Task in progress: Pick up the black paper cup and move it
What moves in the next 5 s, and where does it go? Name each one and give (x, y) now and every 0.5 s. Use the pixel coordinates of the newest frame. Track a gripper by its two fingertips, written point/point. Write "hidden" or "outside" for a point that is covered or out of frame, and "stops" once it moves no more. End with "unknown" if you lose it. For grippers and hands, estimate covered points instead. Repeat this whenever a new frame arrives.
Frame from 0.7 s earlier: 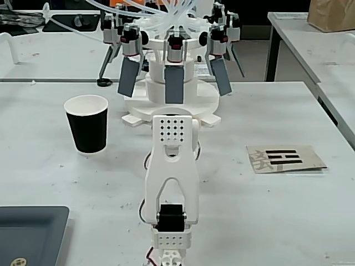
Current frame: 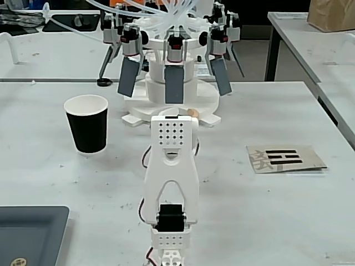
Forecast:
white and tan robot gripper: (177, 110)/(189, 110) (179, 108)/(191, 109) (181, 107)/(193, 108) (182, 105)/(194, 107) (181, 107)/(194, 109) (160, 112)/(188, 114) (120, 115)/(171, 112) (83, 118)/(154, 110) (70, 127)/(143, 113) (57, 133)/(127, 115) (49, 129)/(116, 111)

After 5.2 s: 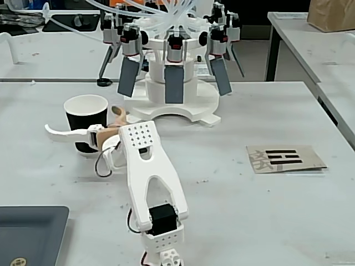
black paper cup: (87, 123) (87, 123) (87, 123) (87, 123) (94, 122) (97, 110) (110, 102) (128, 106) (151, 117) (163, 116) (169, 110)
white and tan robot gripper: (47, 126)/(113, 109) (48, 121)/(110, 107) (50, 116)/(106, 105) (63, 111)/(105, 106) (78, 109)/(104, 106) (82, 97)/(108, 94) (96, 88)/(123, 87) (115, 91)/(142, 90) (140, 101)/(167, 101) (152, 99)/(179, 100) (158, 94)/(184, 95)

